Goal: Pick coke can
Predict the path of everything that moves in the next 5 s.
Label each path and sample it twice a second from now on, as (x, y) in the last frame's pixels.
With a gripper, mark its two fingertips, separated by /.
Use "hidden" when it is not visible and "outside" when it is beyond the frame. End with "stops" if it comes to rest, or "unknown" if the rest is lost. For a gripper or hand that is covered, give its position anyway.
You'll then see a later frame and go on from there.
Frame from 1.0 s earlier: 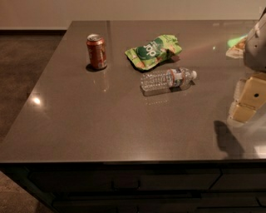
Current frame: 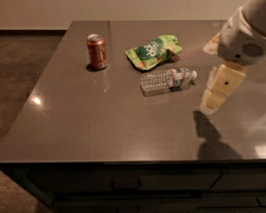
robot gripper: (206, 110)/(205, 50) (170, 99)/(177, 47) (144, 91)/(158, 45) (125, 85)/(142, 43) (108, 80)/(128, 40) (103, 77)/(123, 39) (100, 73)/(118, 37) (96, 68)/(114, 35) (91, 63)/(111, 33) (90, 61)/(109, 33) (87, 59)/(106, 33)

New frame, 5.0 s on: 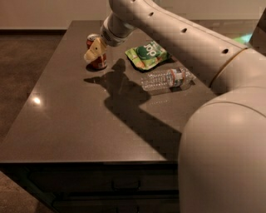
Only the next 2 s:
red coke can: (97, 52) (97, 51) (98, 50) (94, 46) (84, 38)
robot gripper: (87, 59)/(106, 33) (86, 55)/(101, 36) (90, 52)/(96, 43) (86, 49)/(93, 40) (76, 41)/(84, 32)

